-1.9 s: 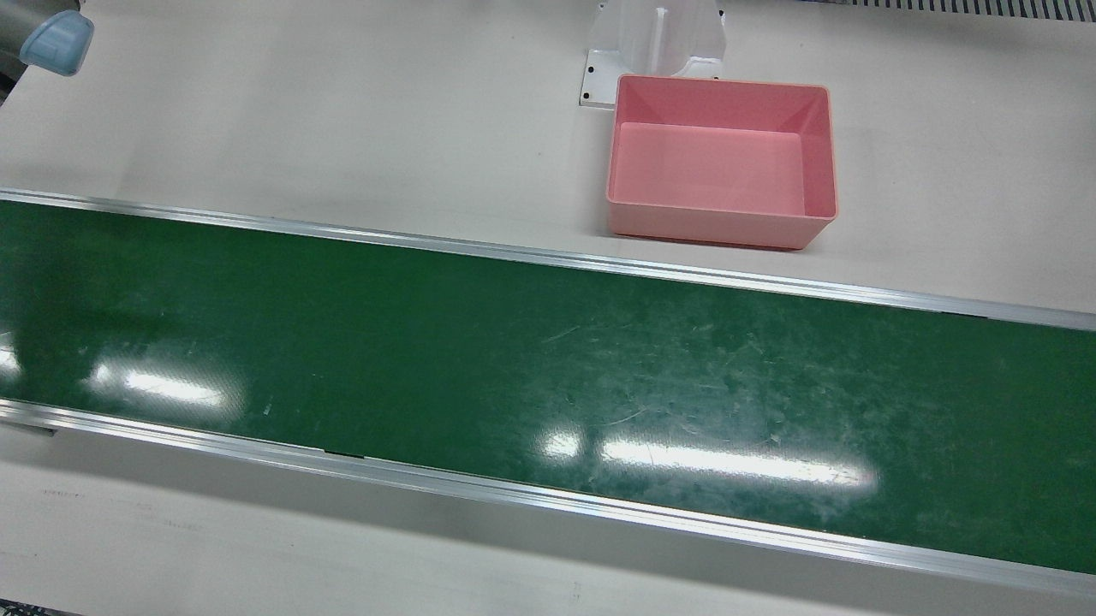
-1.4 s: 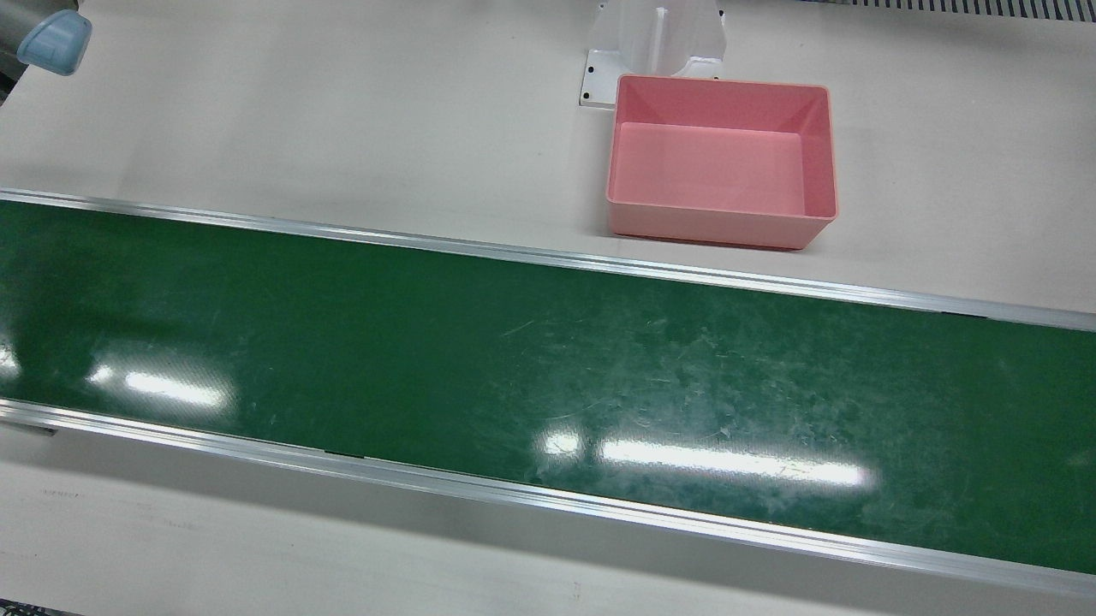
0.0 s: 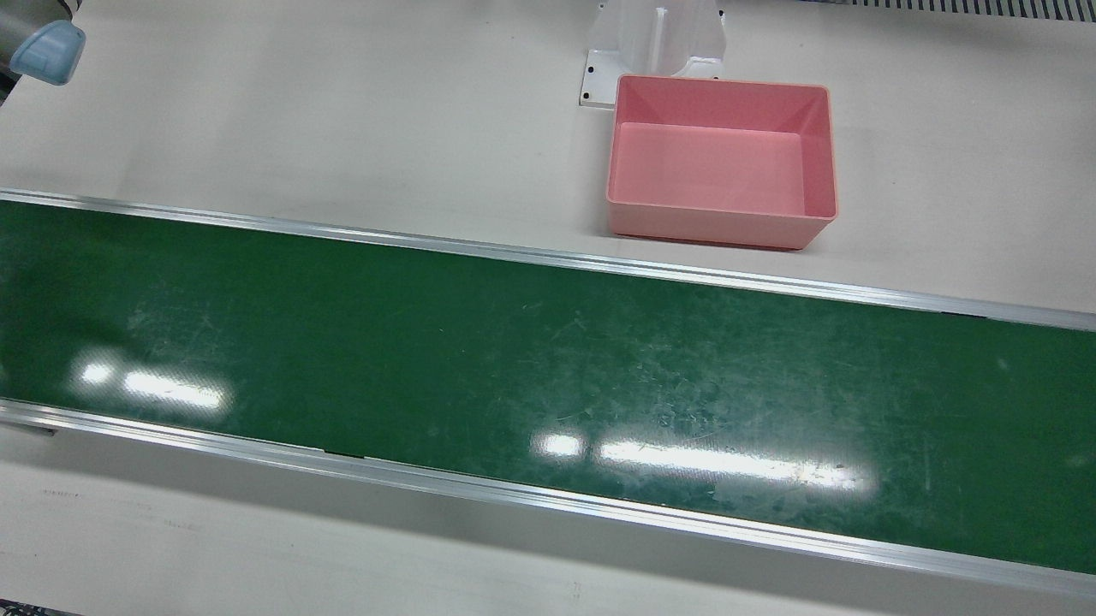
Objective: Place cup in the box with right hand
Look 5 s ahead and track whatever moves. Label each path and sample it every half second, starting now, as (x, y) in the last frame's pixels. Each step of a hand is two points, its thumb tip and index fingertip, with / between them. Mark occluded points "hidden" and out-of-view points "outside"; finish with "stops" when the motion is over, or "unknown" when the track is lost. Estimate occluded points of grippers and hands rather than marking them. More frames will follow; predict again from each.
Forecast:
light blue plastic cup: hidden hidden hidden hidden hidden (1079, 404) (1030, 396) (979, 389) (927, 381) (867, 373) (811, 365)

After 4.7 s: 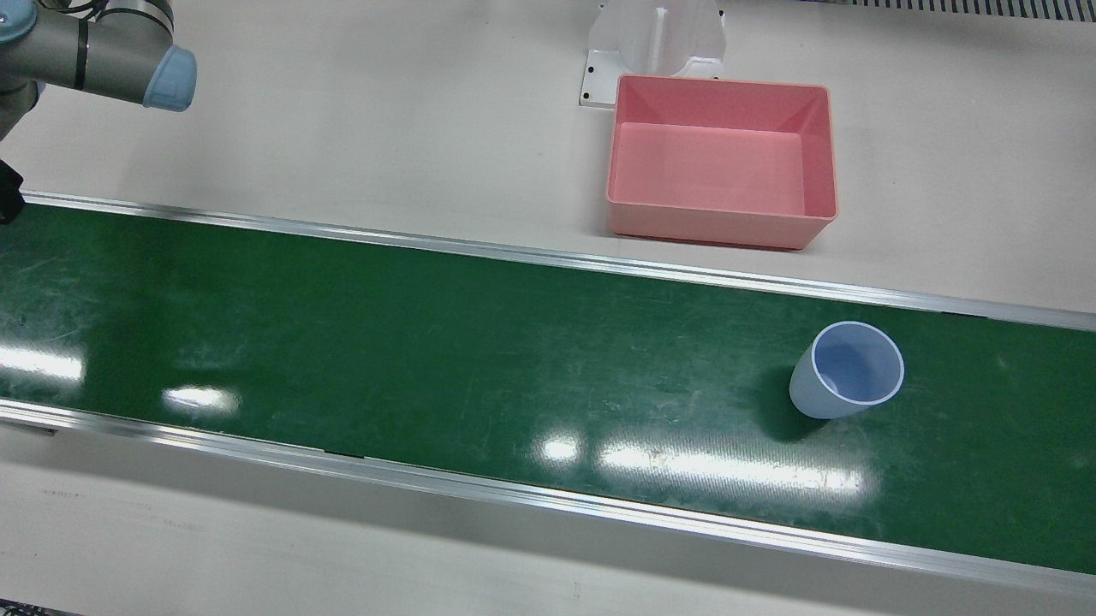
light blue plastic cup: (846, 370) (791, 362) (736, 355) (683, 348) (630, 341) (575, 334) (520, 327) (469, 320) (420, 313) (371, 307) (322, 301)
five-fingered robot hand: outside outside (82, 210)/(0, 351) (144, 219)/(52, 364) (219, 229)/(123, 376) (254, 233)/(169, 375) (288, 237)/(215, 373) (292, 241)/(221, 382) (298, 241)/(228, 386) (314, 238)/(246, 385) (329, 235)/(265, 384)

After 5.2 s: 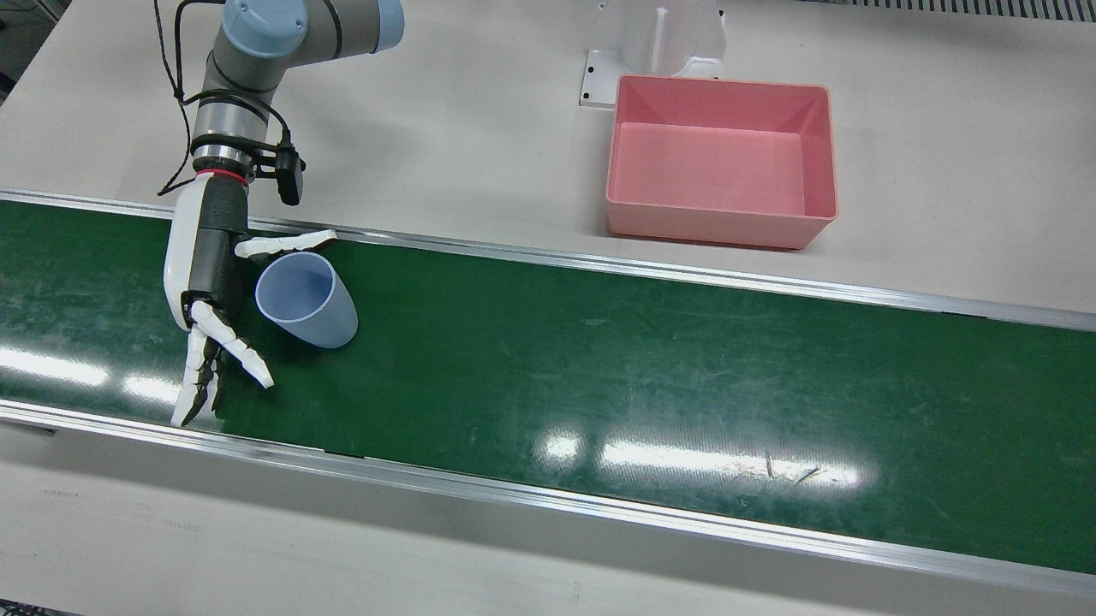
light blue plastic cup: (307, 299) (281, 295) (292, 247) (313, 188) (461, 139) (627, 91) (670, 72) (676, 67) (673, 71) (670, 75) (698, 115)
five-fingered robot hand: (334, 234)/(271, 383) (327, 246)/(298, 360) (344, 201)/(324, 307) (367, 142)/(350, 247) (492, 95)/(500, 190) (632, 50)/(668, 134) (671, 31)/(706, 110) (675, 24)/(716, 105) stops

